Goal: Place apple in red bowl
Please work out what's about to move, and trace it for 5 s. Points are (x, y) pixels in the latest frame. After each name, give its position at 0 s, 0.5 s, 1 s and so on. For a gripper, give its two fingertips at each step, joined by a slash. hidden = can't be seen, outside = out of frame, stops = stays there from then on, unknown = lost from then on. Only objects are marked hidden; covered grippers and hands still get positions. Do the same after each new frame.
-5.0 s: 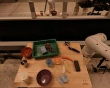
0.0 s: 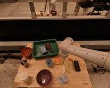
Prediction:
robot gripper: (64, 64)/(68, 65) (63, 64)/(67, 65) (63, 64)/(67, 64) (62, 64)/(66, 64) (62, 64)/(66, 64) (62, 64)/(65, 64) (61, 64)/(65, 64) (61, 64)/(64, 64) (60, 64)/(63, 64) (60, 64)/(63, 64) (59, 64)/(62, 64)

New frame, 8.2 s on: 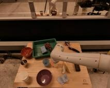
orange-red apple: (53, 63) hidden (54, 61) (55, 61) (55, 61) stops
robot gripper: (56, 68)/(60, 67) (55, 69)/(61, 68) (56, 69)/(61, 67) (57, 69)/(62, 66) (57, 68)/(62, 66) (57, 67)/(60, 68) (54, 65)/(60, 67) (52, 63)/(60, 66) (50, 61)/(60, 66) (50, 61)/(59, 65) (50, 62)/(58, 64)

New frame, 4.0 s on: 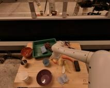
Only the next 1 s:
robot gripper: (50, 61)/(60, 66) (50, 61)/(59, 65) (50, 62)/(58, 64)

